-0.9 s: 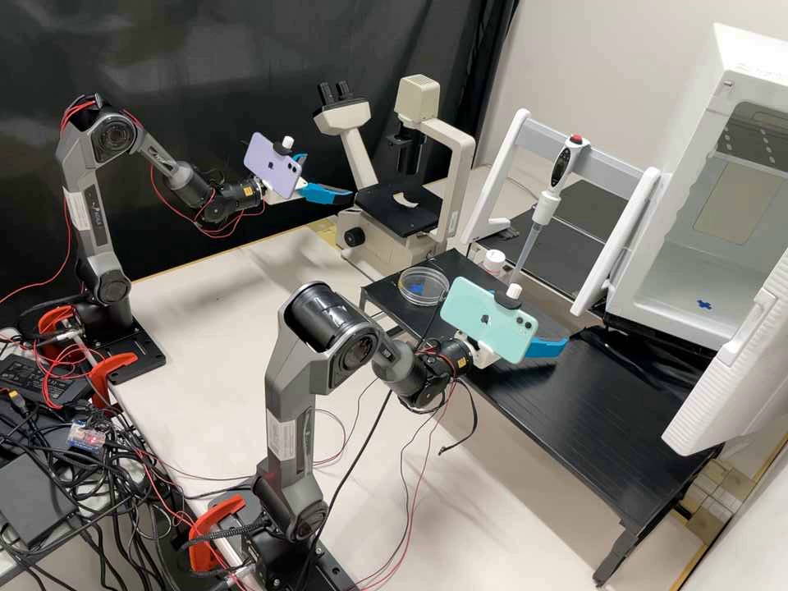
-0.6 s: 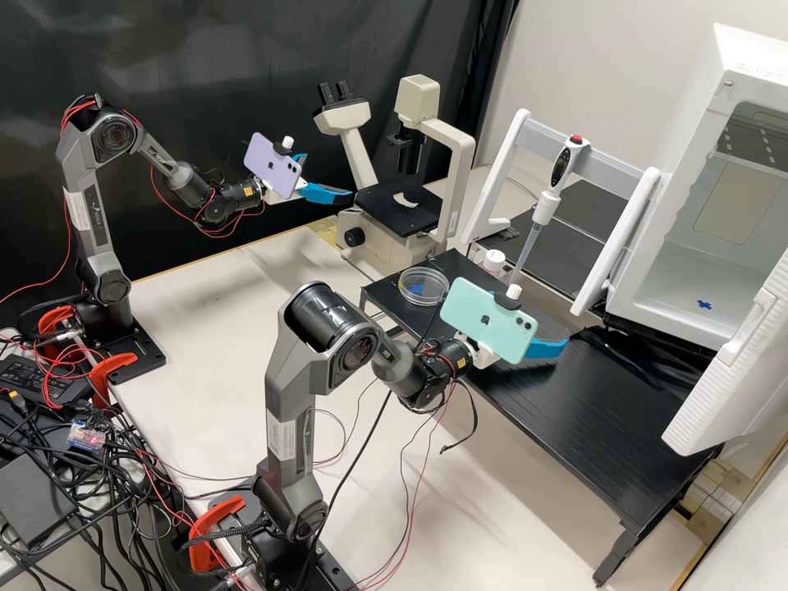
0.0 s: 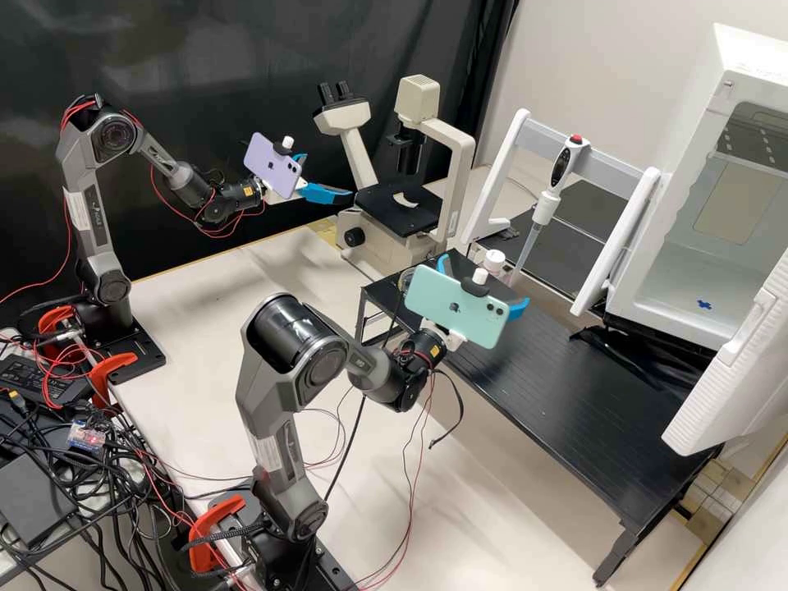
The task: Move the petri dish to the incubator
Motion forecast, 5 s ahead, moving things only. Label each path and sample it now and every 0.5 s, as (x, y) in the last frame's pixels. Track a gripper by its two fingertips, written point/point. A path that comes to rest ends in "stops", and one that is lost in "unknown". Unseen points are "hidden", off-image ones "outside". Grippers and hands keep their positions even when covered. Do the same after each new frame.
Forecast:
clear petri dish: (422, 286) (422, 286) (422, 286) (422, 286) (423, 285) (424, 285) (434, 287) (500, 304) (593, 316) (680, 316) (703, 301)
robot's right gripper: (522, 305)/(452, 266) (468, 287)/(395, 264) (459, 297)/(387, 279) (447, 293)/(401, 282) (447, 294)/(401, 282) (447, 295)/(401, 281) (447, 295)/(401, 281) (515, 320)/(470, 299) (623, 334)/(576, 301) (702, 340)/(656, 301) (741, 319)/(695, 284)

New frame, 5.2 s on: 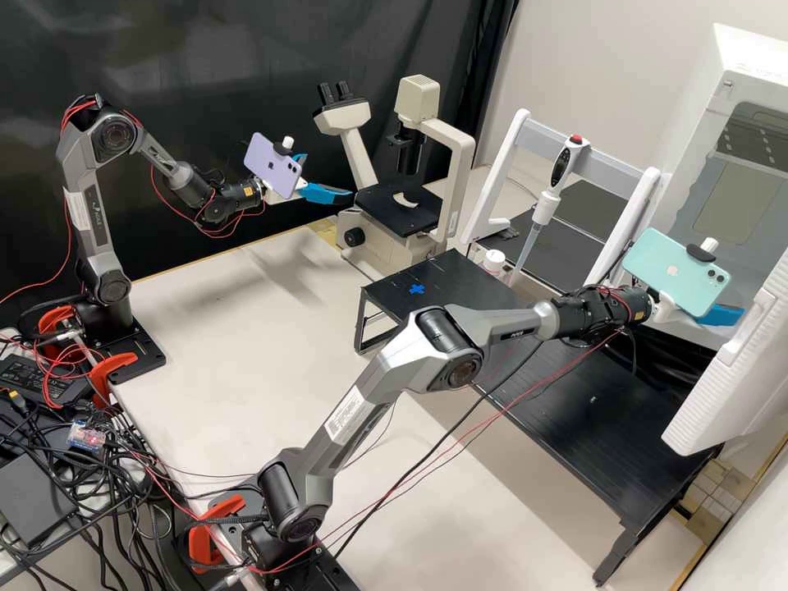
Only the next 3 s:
robot's right gripper: (742, 311)/(696, 278) (738, 315)/(692, 283) (745, 321)/(675, 273) (732, 331)/(662, 285) (726, 334)/(658, 281) (709, 336)/(640, 275) (595, 287)/(518, 238)

